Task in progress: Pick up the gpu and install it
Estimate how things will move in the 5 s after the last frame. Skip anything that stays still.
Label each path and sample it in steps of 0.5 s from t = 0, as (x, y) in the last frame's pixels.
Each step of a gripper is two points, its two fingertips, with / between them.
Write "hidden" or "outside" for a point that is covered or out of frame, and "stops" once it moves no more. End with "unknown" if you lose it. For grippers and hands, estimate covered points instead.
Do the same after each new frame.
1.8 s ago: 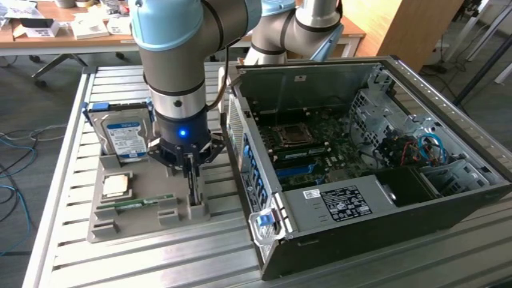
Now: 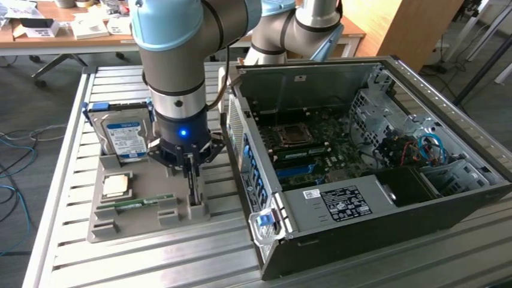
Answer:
black graphics card: (192, 174) (192, 174) (192, 173) (192, 170) (191, 165) (191, 160) (190, 155) (190, 150) (189, 143) (188, 135) (187, 128)
gripper: (196, 174)/(187, 175) (196, 174)/(187, 175) (196, 174)/(187, 175) (195, 172)/(186, 174) (195, 168)/(186, 169) (195, 163)/(185, 165) (194, 159)/(185, 160) (194, 153)/(184, 155) (193, 148)/(183, 149) (192, 141)/(182, 142) (192, 133)/(181, 134)

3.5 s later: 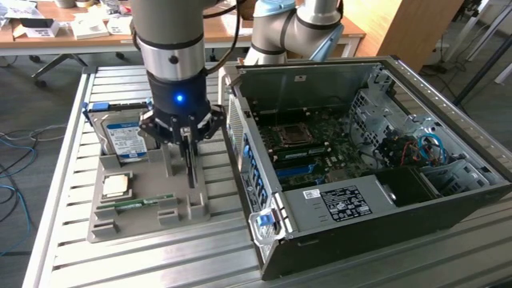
black graphics card: (190, 150) (189, 143) (188, 135) (187, 128) (186, 119) (185, 109) (184, 99) (183, 90) (182, 79) (184, 72) (190, 69)
gripper: (194, 153)/(184, 155) (193, 148)/(183, 149) (192, 141)/(182, 142) (192, 133)/(181, 134) (191, 125)/(180, 126) (190, 116)/(179, 117) (189, 107)/(178, 108) (189, 98)/(177, 99) (188, 90)/(176, 90) (187, 80)/(174, 81) (186, 75)/(174, 75)

